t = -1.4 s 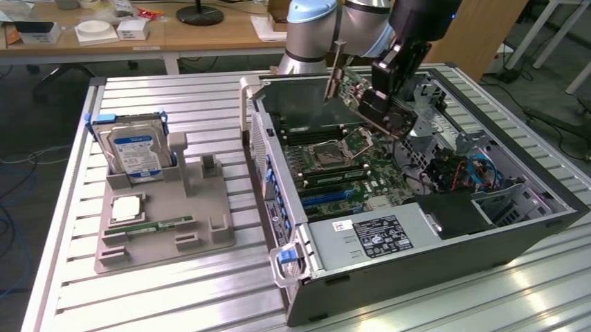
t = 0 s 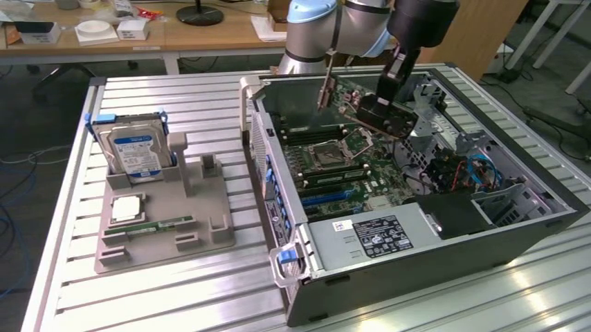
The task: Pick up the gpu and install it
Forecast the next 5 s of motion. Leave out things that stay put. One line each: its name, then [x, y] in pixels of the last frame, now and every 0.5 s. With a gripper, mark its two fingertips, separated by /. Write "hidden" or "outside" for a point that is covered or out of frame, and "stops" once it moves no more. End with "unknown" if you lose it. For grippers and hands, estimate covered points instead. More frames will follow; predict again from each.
green graphics card with black heatsink: [368, 106] [367, 108] [366, 110] [365, 112] [364, 115] [364, 118] [364, 121] [363, 124] [363, 127] [362, 130] [361, 135]
gripper: [382, 109]/[379, 114] [382, 109]/[380, 114] [381, 111]/[380, 116] [379, 115]/[379, 120] [378, 118]/[378, 123] [377, 119]/[378, 126] [377, 121]/[378, 127] [378, 122]/[380, 128] [377, 123]/[380, 130] [376, 126]/[380, 132] [375, 131]/[379, 138]

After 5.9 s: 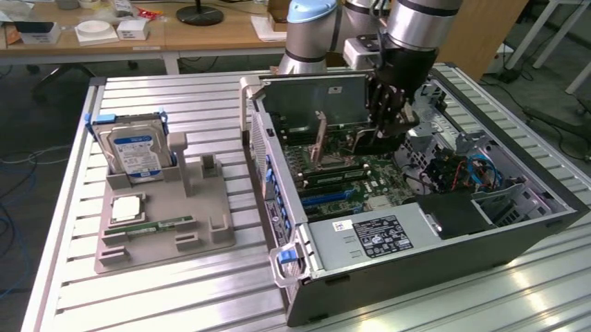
green graphics card with black heatsink: [358, 142] [356, 145] [353, 148] [351, 152] [348, 155] [345, 160] [345, 160] [342, 162] [339, 164] [337, 168] [335, 172]
gripper: [371, 138]/[375, 144] [364, 141]/[368, 148] [362, 145]/[366, 152] [360, 148]/[364, 154] [360, 151]/[364, 158] [358, 154]/[361, 161] [357, 156]/[360, 162] [355, 158]/[359, 165] [350, 160]/[354, 167] [349, 164]/[353, 171] [343, 167]/[347, 174]

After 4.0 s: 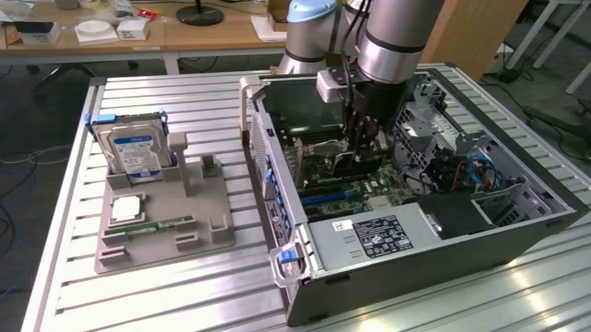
green graphics card with black heatsink: [339, 164] [337, 168] [335, 172] [333, 175] [331, 177] [330, 178] [329, 179] [328, 180] stops
gripper: [350, 160]/[354, 167] [349, 164]/[353, 171] [343, 167]/[347, 174] [345, 172]/[348, 179] [342, 173]/[346, 180] [340, 173]/[344, 180] [340, 174]/[343, 181] [339, 176]/[342, 183] stops

